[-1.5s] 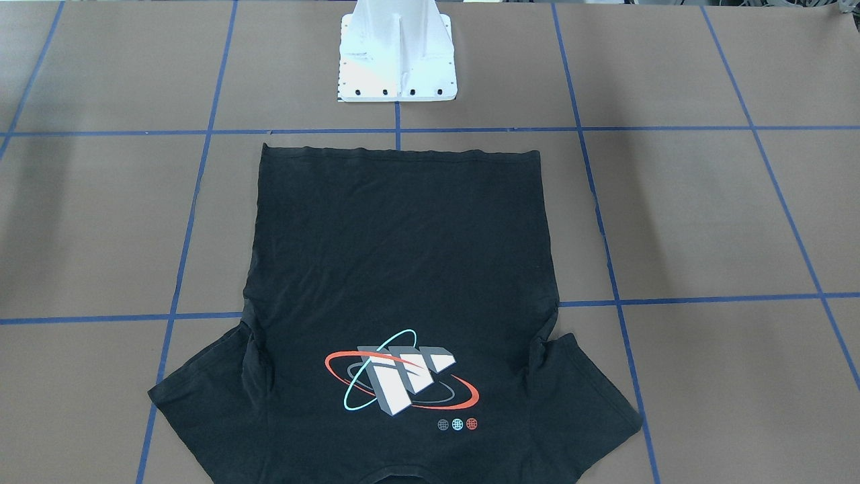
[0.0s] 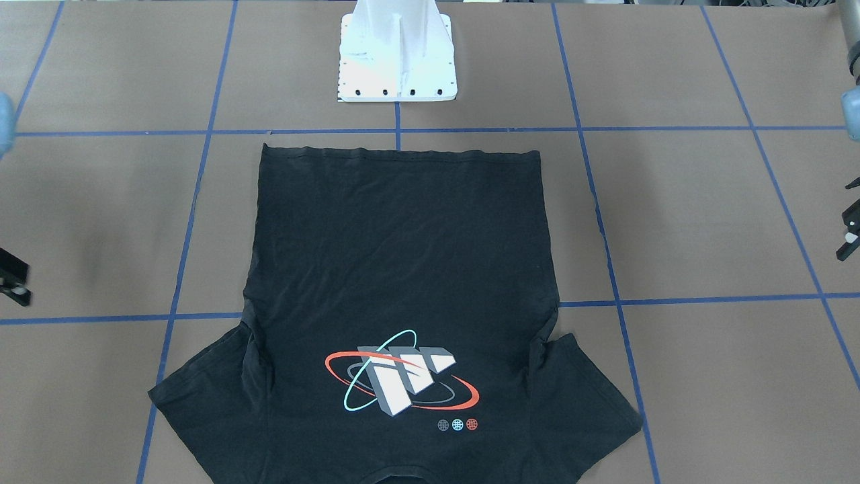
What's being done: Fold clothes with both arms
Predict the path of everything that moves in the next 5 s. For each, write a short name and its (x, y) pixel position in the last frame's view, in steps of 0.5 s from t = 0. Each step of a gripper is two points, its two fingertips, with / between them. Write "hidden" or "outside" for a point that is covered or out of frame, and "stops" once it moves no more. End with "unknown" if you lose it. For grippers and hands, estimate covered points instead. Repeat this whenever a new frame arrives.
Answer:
robot's left gripper: outside/(841, 260) outside/(839, 259) outside/(838, 258) outside/(838, 258) outside/(838, 258) outside/(838, 259) outside/(837, 259) outside/(836, 260) outside/(835, 260) outside/(822, 267) (806, 358)/(741, 336)
robot's right gripper: (38, 303)/outside (143, 352)/(82, 364) (174, 378)/(119, 386) (180, 391)/(136, 396) (173, 395)/(150, 398) (167, 396)/(164, 396) (208, 393)/(207, 393) (295, 374)/(294, 374) (323, 355)/(322, 355) (339, 357)/(296, 356) (270, 369)/(209, 372)

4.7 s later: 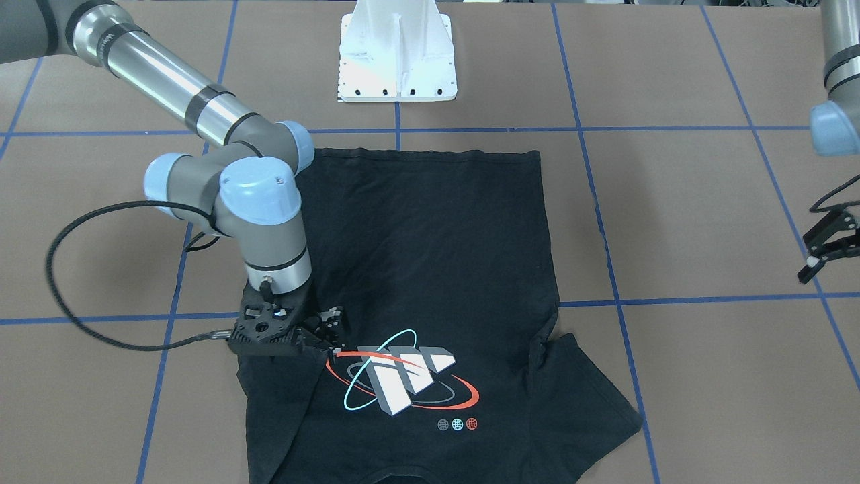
robot's left gripper: outside/(802, 284) (772, 379)/(709, 360) (706, 416)/(649, 409) (665, 420)/(621, 420) (655, 426)/(616, 426) (647, 425)/(614, 424) (643, 423)/(614, 423) (621, 424)/(619, 424) (610, 417)/(608, 417) (545, 401)/(543, 401) (513, 399)/(511, 399)
robot's right gripper: (329, 361)/(277, 360) (226, 372)/(162, 377) (114, 364)/(45, 377) (89, 356)/(20, 371) (89, 356)/(20, 371) (91, 357)/(22, 371) (93, 356)/(24, 370) (94, 357)/(25, 371) (95, 357)/(26, 371) (97, 357)/(28, 370) (101, 356)/(33, 369)

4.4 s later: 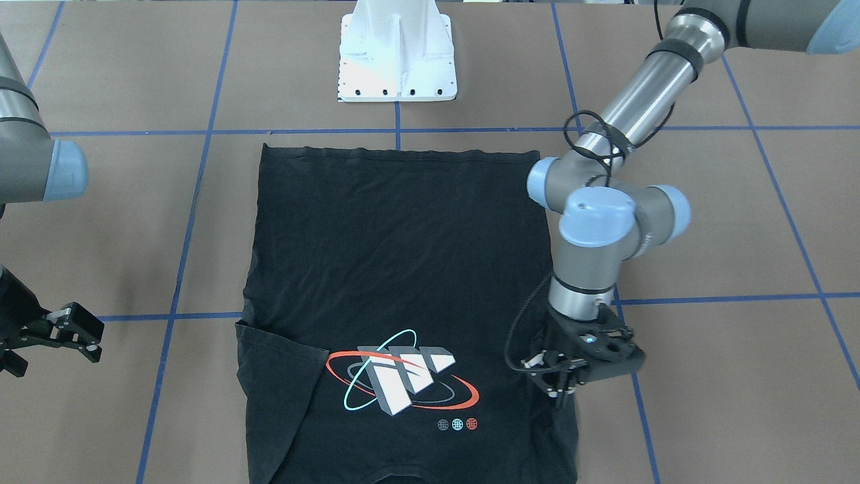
robot's left gripper: (564, 406)/(562, 406) (514, 399)/(512, 399) (522, 390)/(499, 393) (566, 318)/(511, 311) (572, 225)/(524, 210) (560, 173)/(518, 164) (552, 155)/(513, 148) (546, 159)/(518, 155) (539, 160)/(524, 158) (541, 162)/(525, 159) (536, 161)/(532, 161)
robot's right gripper: (96, 357)/(28, 370) (99, 356)/(31, 369) (107, 353)/(39, 366) (152, 307)/(90, 316) (218, 209)/(167, 214) (242, 147)/(196, 150) (243, 139)/(196, 142) stops

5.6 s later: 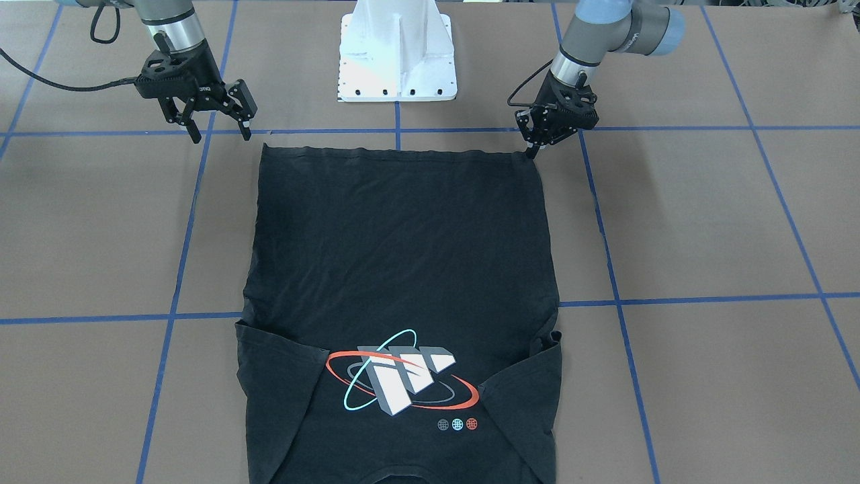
black printed T-shirt: (400, 329) (400, 329) (400, 329) (400, 329) (400, 329) (400, 328) (397, 310) (394, 292) (394, 276) (395, 259) (397, 295)
robot's left gripper: (530, 158)/(530, 158) (528, 157)/(528, 156) (528, 157)/(528, 157) (529, 158)/(528, 158) (529, 158)/(528, 158) (529, 158)/(528, 157) (524, 146)/(524, 146) (524, 72)/(523, 72) (521, 43)/(521, 43) (515, 112)/(515, 112) (530, 173)/(530, 173)
robot's right gripper: (247, 140)/(201, 143) (271, 143)/(230, 145) (278, 145)/(246, 146) (277, 147)/(249, 147) (273, 147)/(258, 148) (269, 147)/(264, 147) (266, 141)/(266, 141) (239, 84)/(239, 84) (245, 41)/(245, 41) (243, 102)/(243, 102) (234, 181)/(233, 181)

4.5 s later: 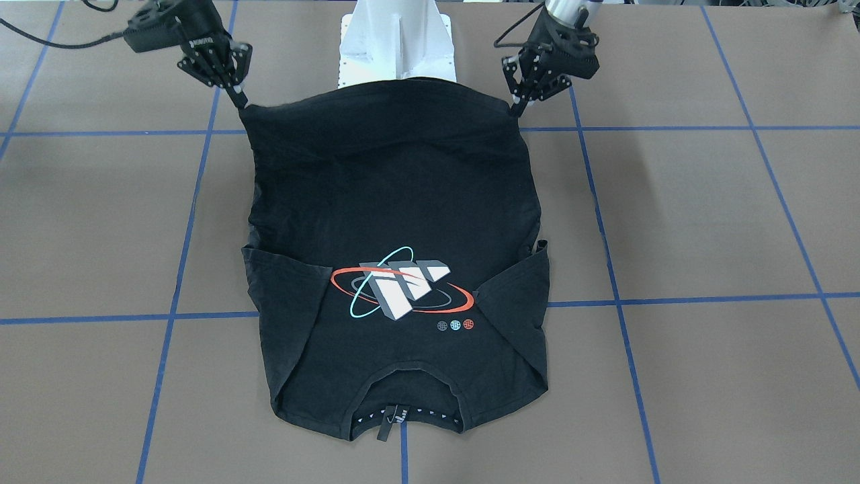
black printed T-shirt: (395, 258) (398, 297) (399, 308) (401, 316) (402, 320) (403, 322) (403, 325) (405, 327) stops
robot's left gripper: (516, 116)/(516, 116) (531, 176)/(531, 176) (551, 238)/(551, 238) (576, 303)/(576, 303) (577, 359)/(576, 359) (581, 365)/(580, 365) (584, 368)/(584, 368) (590, 372)/(590, 372) (598, 374)/(592, 374) (632, 367)/(583, 360) (615, 308)/(565, 295)
robot's right gripper: (244, 107)/(244, 107) (233, 185)/(233, 185) (218, 237)/(217, 237) (218, 287)/(218, 287) (219, 326)/(219, 326) (213, 341)/(212, 341) (205, 346)/(204, 346) (214, 354)/(214, 354) (219, 363)/(218, 362) (230, 364)/(186, 354) (231, 337)/(173, 329)

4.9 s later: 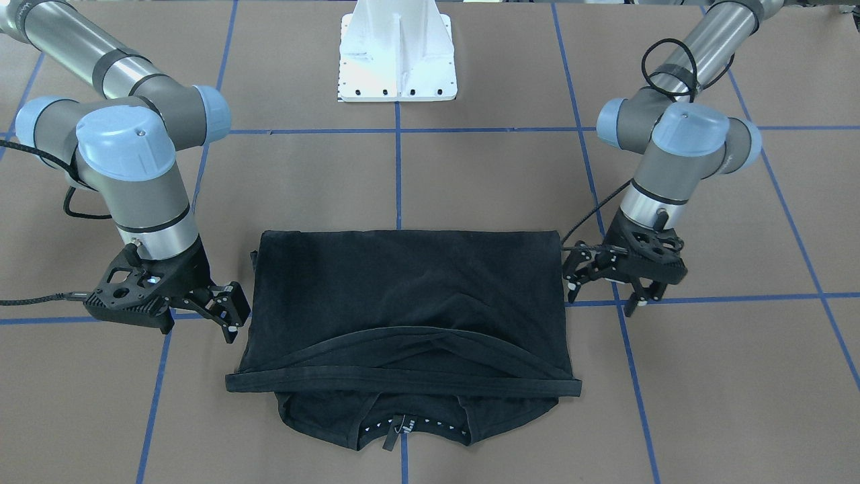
black printed T-shirt: (408, 332) (408, 332) (408, 332) (408, 332) (418, 335) (474, 352) (517, 366) stops
robot's left gripper: (624, 315)/(572, 302) (565, 264)/(523, 249) (566, 247)/(536, 236) (551, 241)/(550, 241) (572, 244)/(571, 244) (670, 336)/(669, 336) (706, 425)/(703, 424) (747, 413)/(699, 399) (759, 397)/(699, 376) stops
robot's right gripper: (231, 339)/(172, 331) (234, 331)/(176, 324) (238, 329)/(180, 322) (239, 329)/(181, 322) (246, 326)/(188, 320) (256, 322)/(199, 316) (267, 315)/(210, 310) (328, 321)/(274, 313) (372, 327)/(328, 315) (380, 321)/(346, 310) (386, 309)/(363, 302)

